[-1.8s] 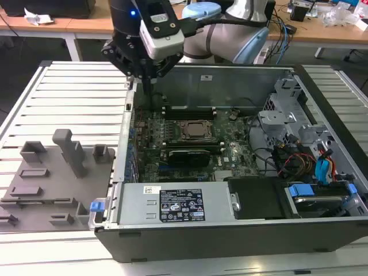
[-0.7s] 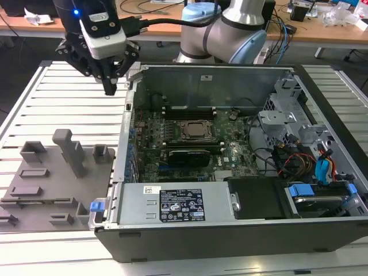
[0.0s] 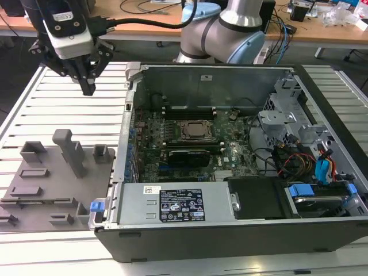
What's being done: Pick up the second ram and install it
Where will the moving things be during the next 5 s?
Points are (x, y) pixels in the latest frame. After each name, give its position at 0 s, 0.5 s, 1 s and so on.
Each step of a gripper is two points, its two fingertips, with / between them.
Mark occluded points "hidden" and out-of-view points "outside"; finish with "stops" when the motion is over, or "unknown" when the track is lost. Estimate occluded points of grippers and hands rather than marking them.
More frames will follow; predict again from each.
black two-finger gripper: (86, 95)/(90, 95) (69, 98)/(73, 98) (52, 103)/(56, 103) (37, 110)/(42, 110) (30, 118)/(35, 119) (25, 127)/(29, 128) (18, 136)/(23, 136) (10, 140)/(14, 140) stops

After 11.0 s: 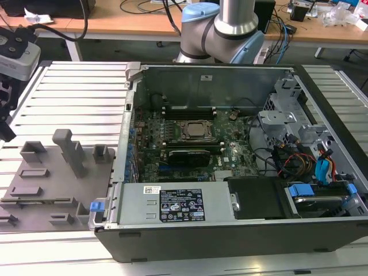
black two-finger gripper: (9, 140)/(13, 137) (8, 141)/(12, 137) (7, 141)/(12, 137) (7, 141)/(11, 137) (6, 141)/(10, 137) (6, 143)/(11, 137) (6, 144)/(12, 137) (5, 146)/(12, 137) (5, 147)/(13, 136) (5, 149)/(14, 137) (6, 150)/(15, 139)

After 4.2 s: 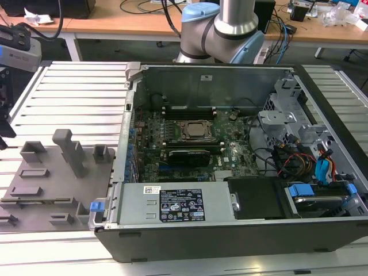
black two-finger gripper: (5, 148)/(13, 136) (6, 149)/(14, 138) (7, 151)/(16, 139) (8, 152)/(17, 141) (9, 154)/(18, 142) (10, 156)/(19, 144) (12, 158)/(20, 146) (13, 159)/(21, 148) (15, 161)/(23, 149) (16, 162)/(24, 151) (18, 164)/(26, 153)

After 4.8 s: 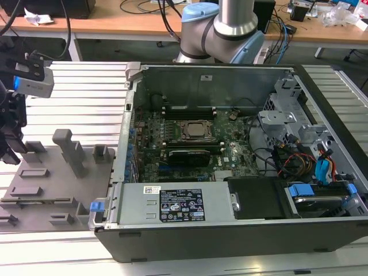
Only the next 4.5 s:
black two-finger gripper: (17, 163)/(25, 152) (19, 165)/(27, 154) (21, 167)/(29, 156) (22, 169)/(30, 157) (23, 171)/(31, 159) (25, 172)/(32, 161) (26, 174)/(33, 163) (26, 177)/(33, 165) (27, 179)/(34, 168) (27, 182)/(34, 170)

